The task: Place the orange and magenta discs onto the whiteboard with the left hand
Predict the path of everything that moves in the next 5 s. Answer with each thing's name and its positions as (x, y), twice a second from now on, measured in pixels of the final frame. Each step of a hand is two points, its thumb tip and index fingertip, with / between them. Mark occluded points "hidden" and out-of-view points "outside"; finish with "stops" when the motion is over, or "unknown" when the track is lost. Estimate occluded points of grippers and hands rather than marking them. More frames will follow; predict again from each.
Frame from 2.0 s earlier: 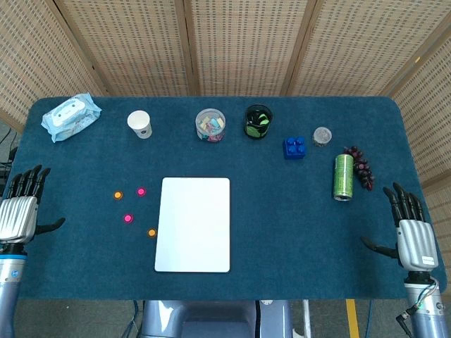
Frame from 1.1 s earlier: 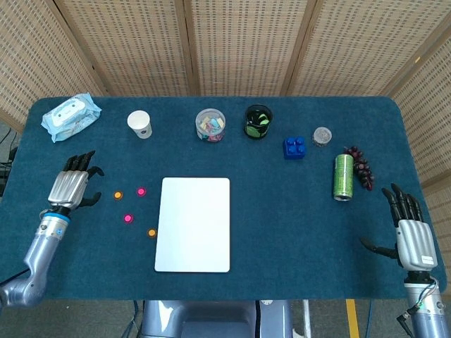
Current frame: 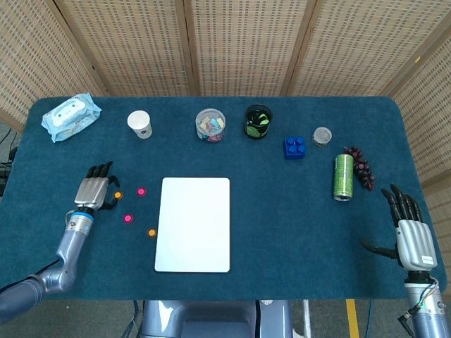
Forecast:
orange disc: (118, 195) (118, 195) (117, 194) (149, 190) (172, 189) (176, 186) stops
left robot hand: (117, 199)/(118, 187) (118, 201)/(120, 189) (118, 199)/(119, 189) (149, 195)/(152, 185) (172, 196)/(175, 184) (171, 196)/(179, 167) (155, 217)/(165, 193) (149, 232)/(158, 215) (148, 237)/(156, 222) (150, 238)/(156, 225) (150, 238)/(156, 228)

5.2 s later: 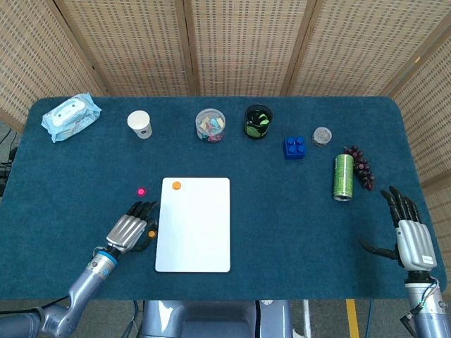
orange disc: (151, 234) (153, 224) (166, 203) (184, 188) (188, 186) stops
left robot hand: (150, 239)/(156, 229) (151, 229)/(156, 218) (165, 209)/(169, 198) (184, 194)/(186, 182) (188, 192)/(189, 181) (185, 192)/(190, 175) (164, 194)/(170, 174) (138, 198)/(142, 181) (137, 197)/(141, 182) (140, 198)/(142, 186) (146, 197)/(148, 186)

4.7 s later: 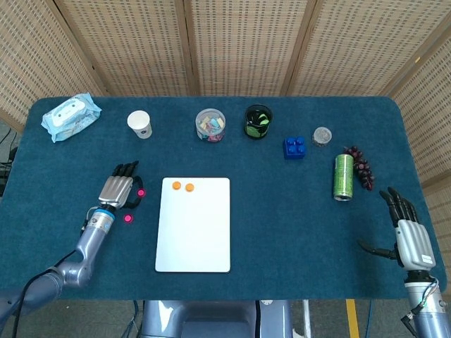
magenta disc: (141, 193) (151, 191) (165, 193) (173, 195) stops
magenta disc: (128, 218) (128, 218) hidden hidden hidden hidden (128, 218) (128, 218) (128, 218) (129, 220) (159, 206)
left robot hand: (140, 199)/(142, 187) (149, 196)/(151, 185) (163, 198)/(166, 187) (171, 200)/(174, 189) (170, 202)/(175, 182) (155, 208)/(162, 183) (128, 222)/(133, 205) (121, 225)/(126, 211) (126, 225)/(130, 211) (127, 225)/(130, 214) (157, 212)/(160, 200)

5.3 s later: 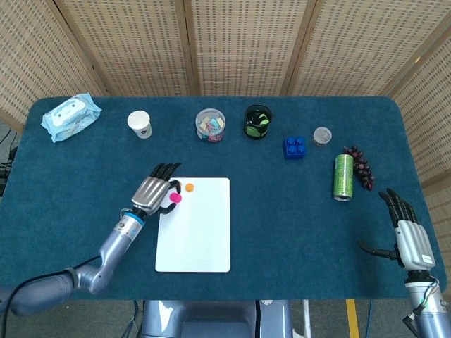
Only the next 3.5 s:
magenta disc: (177, 198) (188, 199) stops
left robot hand: (175, 204)/(179, 192) (186, 204)/(190, 193) (184, 203)/(187, 192) (185, 204)/(187, 193) (186, 204)/(188, 193) (187, 204)/(192, 188) (167, 203)/(173, 169) (135, 201)/(137, 153)

